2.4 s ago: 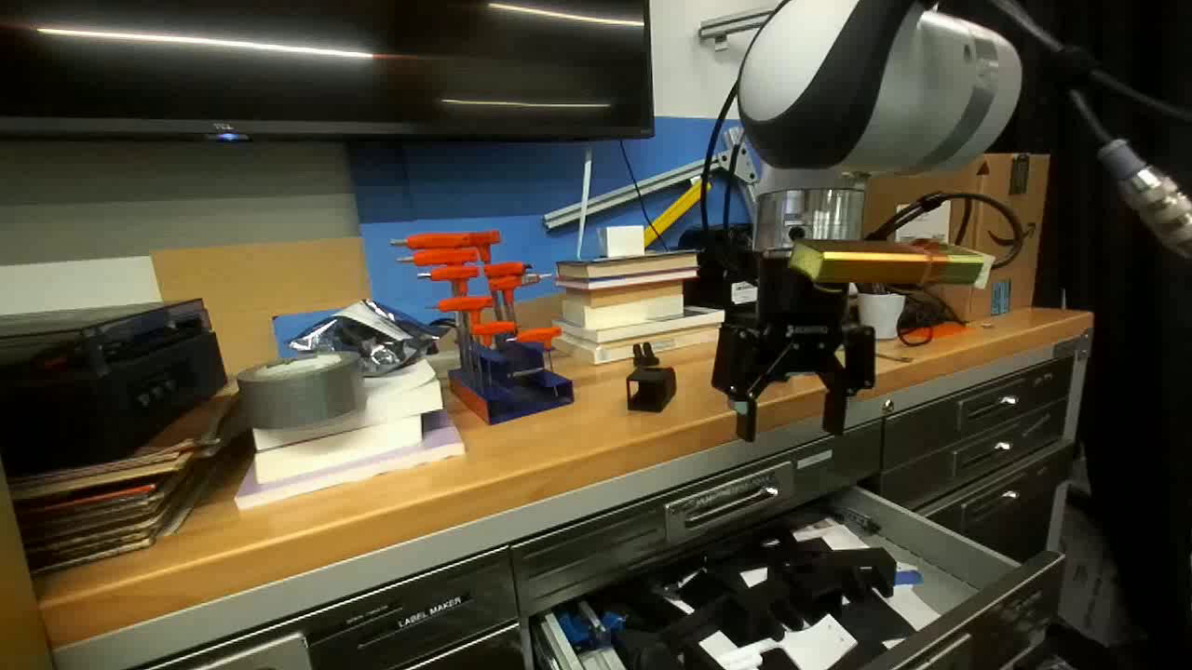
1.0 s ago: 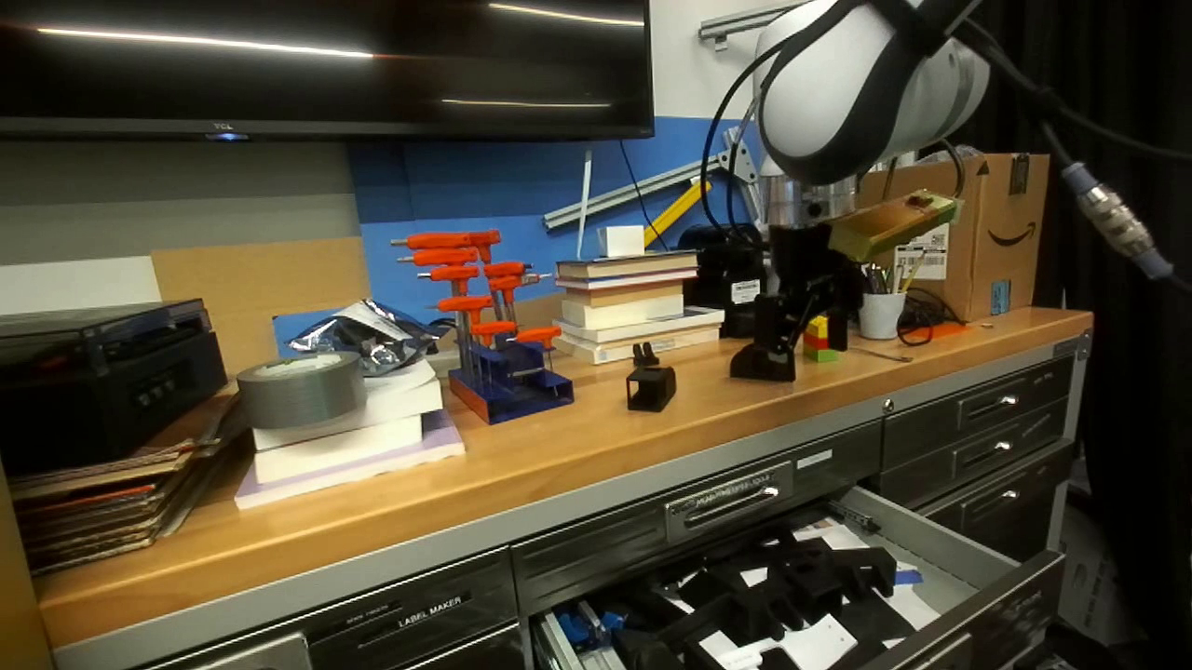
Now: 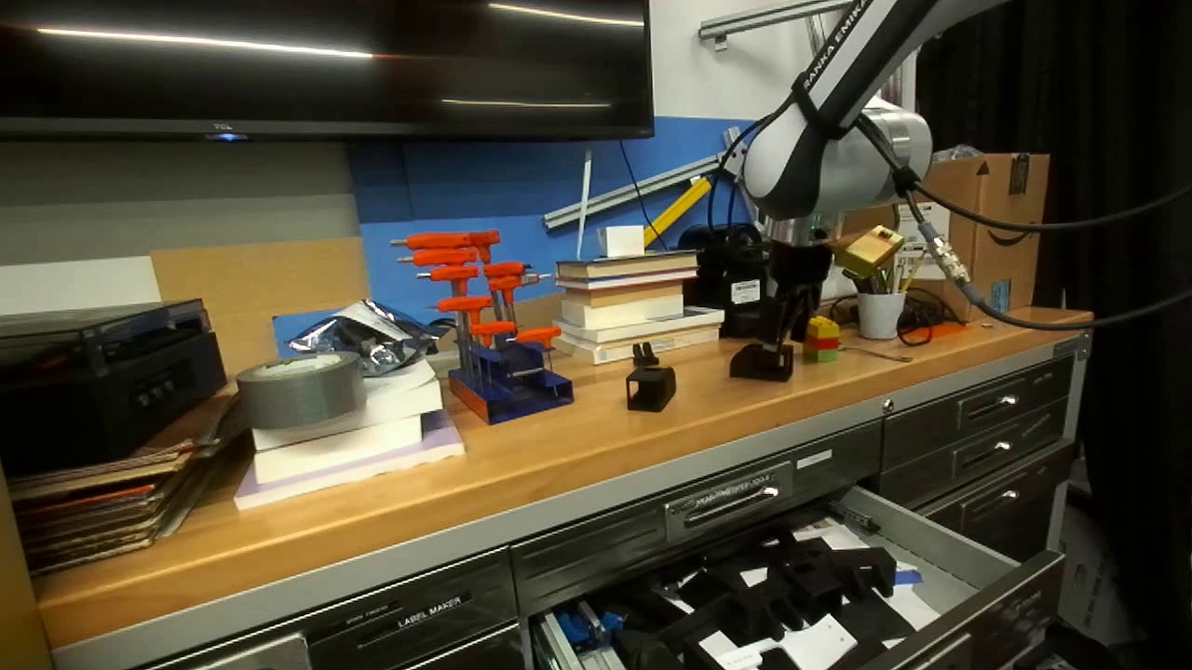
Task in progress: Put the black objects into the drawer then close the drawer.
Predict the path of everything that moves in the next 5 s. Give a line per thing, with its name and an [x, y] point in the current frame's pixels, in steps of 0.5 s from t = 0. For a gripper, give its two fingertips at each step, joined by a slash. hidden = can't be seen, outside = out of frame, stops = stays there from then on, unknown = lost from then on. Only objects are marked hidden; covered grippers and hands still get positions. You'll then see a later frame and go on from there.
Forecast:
black plastic mount: [762, 361] [762, 361] [763, 361] [774, 364] [801, 372] [832, 387] [928, 488] [956, 532] [945, 551] [941, 565] [936, 574]
gripper: [798, 342]/[774, 365] [781, 353]/[761, 372] [773, 364]/[757, 379] [775, 370]/[763, 377] [782, 367]/[760, 371] [847, 396]/[811, 404] [950, 493]/[905, 506] [962, 529]/[919, 536] [950, 556]/[912, 562] [945, 570]/[911, 577] [958, 553]/[900, 565]

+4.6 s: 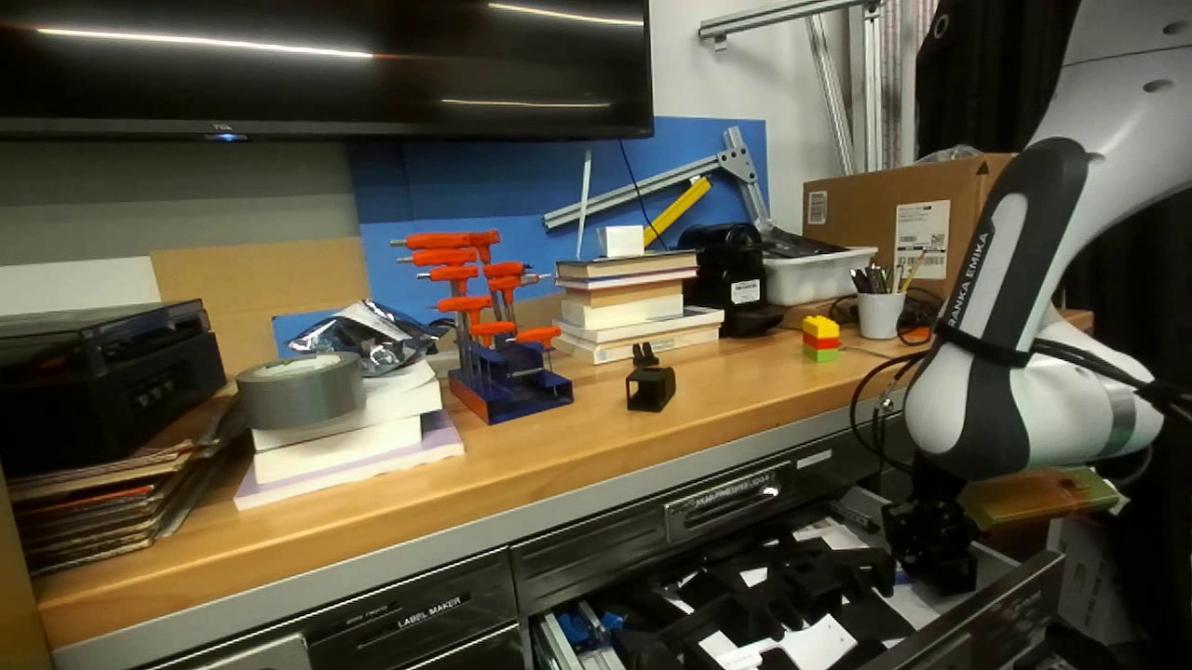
gripper: [944, 567]/[910, 574] [958, 552]/[896, 564] [933, 490]/[869, 499] [870, 403]/[804, 408] [804, 369]/[737, 370] [736, 379]/[669, 378] [692, 372]/[627, 373] [685, 363]/[623, 372] [670, 360]/[608, 365] [663, 365]/[600, 366] [666, 382]/[603, 382]

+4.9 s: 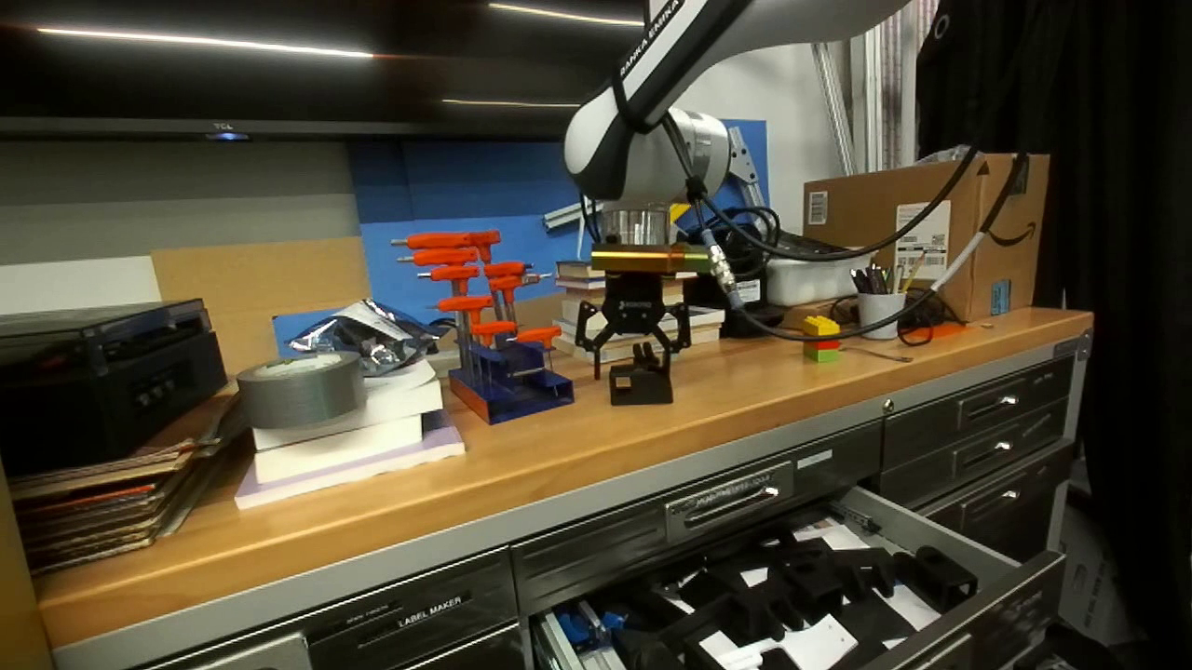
black rectangular bracket: [641, 385] [640, 385] [633, 380] [683, 367] [756, 390] [809, 472] [849, 561] [882, 605] [880, 615] [887, 619] [890, 621]
gripper: [665, 379]/[602, 379] [658, 394]/[611, 395] [646, 390]/[624, 391] [696, 376]/[672, 378] [775, 390]/[746, 394] [822, 486]/[789, 491] [855, 572]/[824, 577] [885, 610]/[858, 618] [909, 627]/[885, 636] [931, 629]/[892, 645] [940, 596]/[877, 620]

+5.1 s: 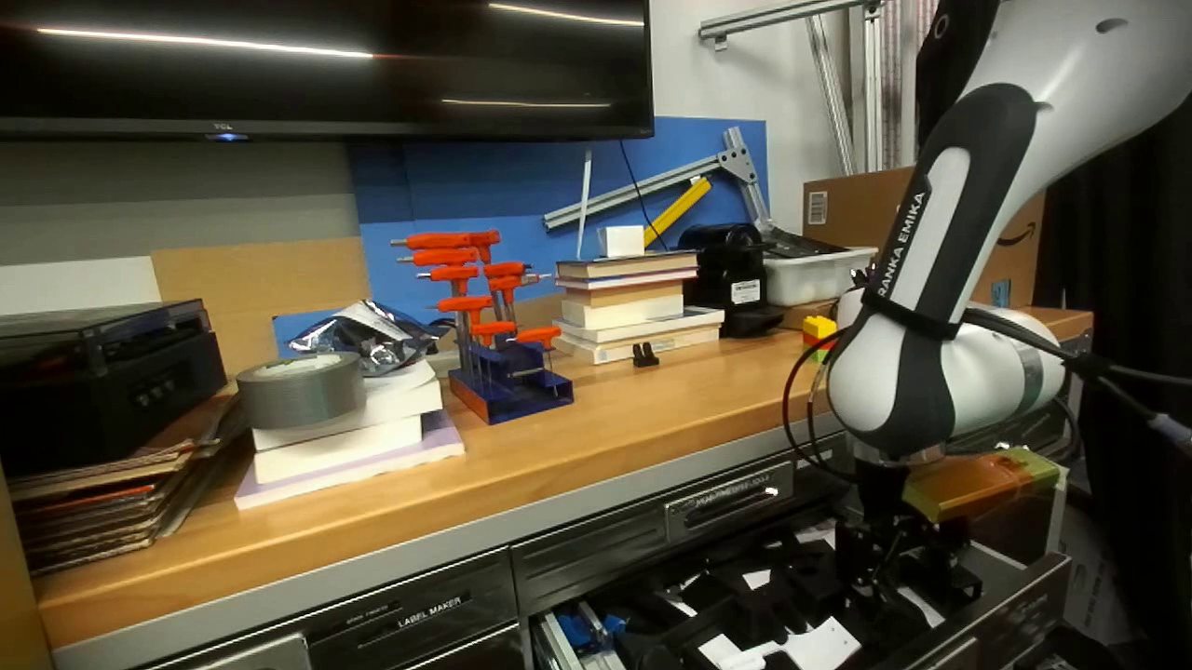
gripper: [938, 589]/[876, 614] [935, 533]/[874, 560] [910, 426]/[848, 453] [853, 341]/[795, 365] [778, 324]/[727, 342] [720, 346]/[673, 357] [691, 353]/[648, 361] [679, 364]/[639, 373] [670, 361]/[632, 369] [666, 357]/[629, 367] [656, 357]/[636, 363]

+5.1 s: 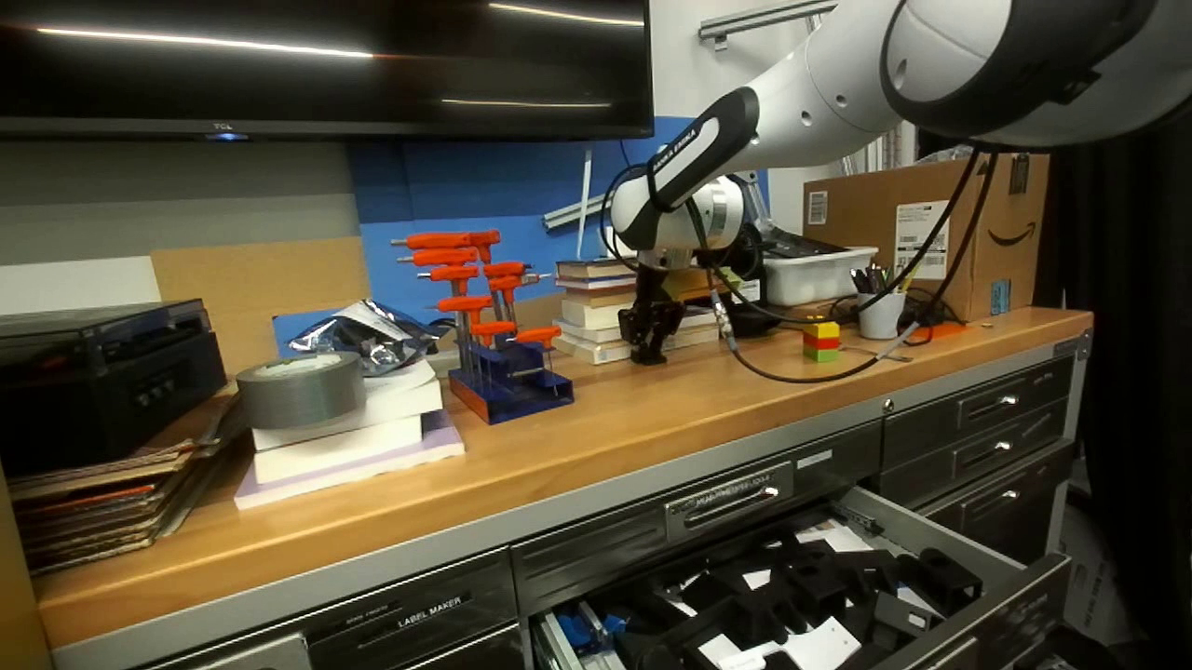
small black clip: [648, 354] [655, 355] [688, 352] [722, 349] [766, 368] [825, 452] [818, 532] [775, 584] [766, 632] [769, 661] hidden
gripper: [656, 357]/[639, 362] [658, 359]/[647, 363] [674, 360]/[661, 364] [713, 341]/[698, 346] [770, 367]/[751, 373] [844, 461]/[820, 468] [826, 533]/[801, 538] [775, 582]/[749, 585] [756, 629]/[729, 631] outside outside

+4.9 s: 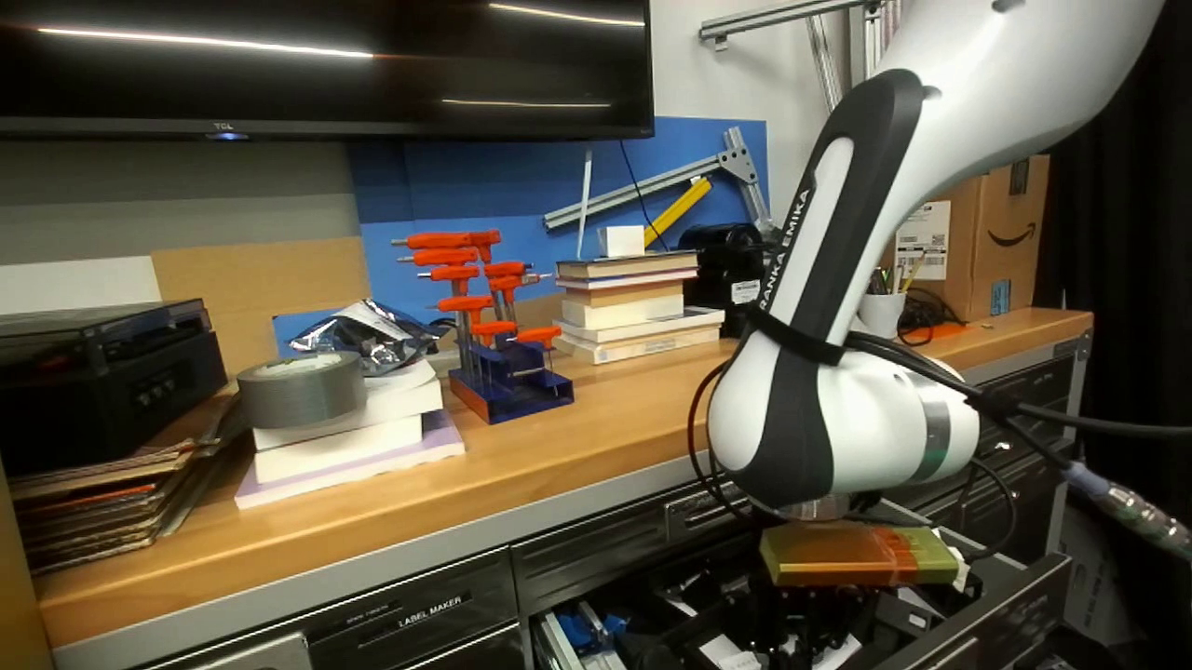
small black clip: hidden hidden hidden hidden hidden hidden [792, 664] [779, 649] [749, 620] [725, 598] [712, 586]
metal drawer: [797, 610] [802, 614] [809, 619] [810, 620] [810, 620] [810, 620] [807, 618] [782, 604] [748, 585] [724, 570] [712, 562]
gripper: outside [842, 665]/[786, 666] [889, 656]/[800, 656] [932, 625]/[833, 628] [955, 644]/[842, 639] outside/[880, 667] outside/[833, 640] outside/[822, 628] [861, 635]/[792, 575] [824, 616]/[765, 555] [825, 620]/[762, 565]

